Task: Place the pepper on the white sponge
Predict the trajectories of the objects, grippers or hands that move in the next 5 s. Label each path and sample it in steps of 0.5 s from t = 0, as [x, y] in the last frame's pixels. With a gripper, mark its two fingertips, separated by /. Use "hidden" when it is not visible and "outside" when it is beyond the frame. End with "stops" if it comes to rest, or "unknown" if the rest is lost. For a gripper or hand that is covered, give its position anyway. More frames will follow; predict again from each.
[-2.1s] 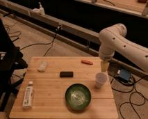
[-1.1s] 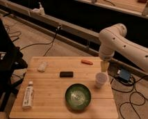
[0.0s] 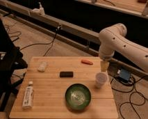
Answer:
robot's right gripper: [103, 72]/[101, 58] [92, 67]/[92, 54] [85, 63]/[86, 51] [86, 63]/[87, 51] [86, 65]/[88, 54] [85, 65]/[87, 55] [85, 65]/[87, 55] [87, 65]/[90, 56] [85, 66]/[89, 58] [85, 66]/[87, 61] [86, 62]/[86, 61]

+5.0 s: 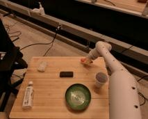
small orange-red pepper: [86, 61] [80, 55] [71, 53] [68, 53] [61, 54] [52, 57] [46, 60] [43, 61] [41, 63] stops
robot's right gripper: [86, 62]/[86, 61] [79, 56]/[80, 55] [71, 55]/[71, 54] [70, 54]/[71, 53] [60, 54]/[61, 54] [49, 59]/[49, 58] [46, 61]/[46, 61] [44, 62]/[44, 62] [41, 67]/[40, 62] [42, 70]/[40, 59] [43, 69]/[42, 58]

